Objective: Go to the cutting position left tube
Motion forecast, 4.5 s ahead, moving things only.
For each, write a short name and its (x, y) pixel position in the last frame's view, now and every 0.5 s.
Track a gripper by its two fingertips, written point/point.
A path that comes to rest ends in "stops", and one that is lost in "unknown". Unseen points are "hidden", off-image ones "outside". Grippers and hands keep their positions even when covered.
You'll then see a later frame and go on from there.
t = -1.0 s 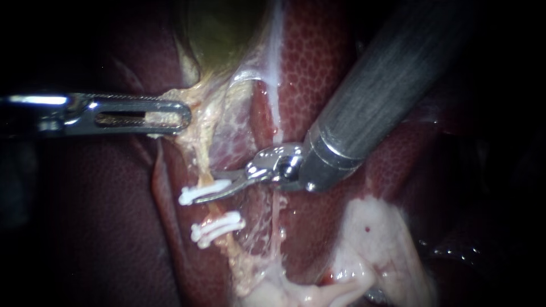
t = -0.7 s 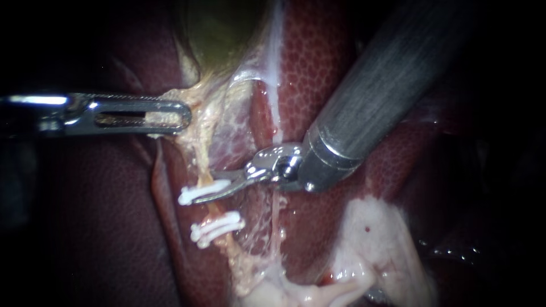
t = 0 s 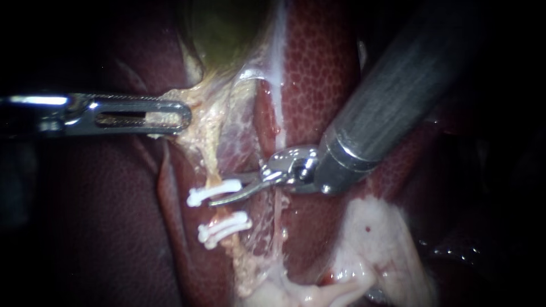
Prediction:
right gripper: (208, 205)/(215, 177) (226, 206)/(226, 177) (218, 216)/(224, 188) (206, 228)/(215, 198) (202, 231)/(209, 202) (196, 237)/(203, 208) (185, 241)/(192, 209) (178, 240)/(188, 209) (172, 238)/(185, 208) (166, 235)/(182, 207)

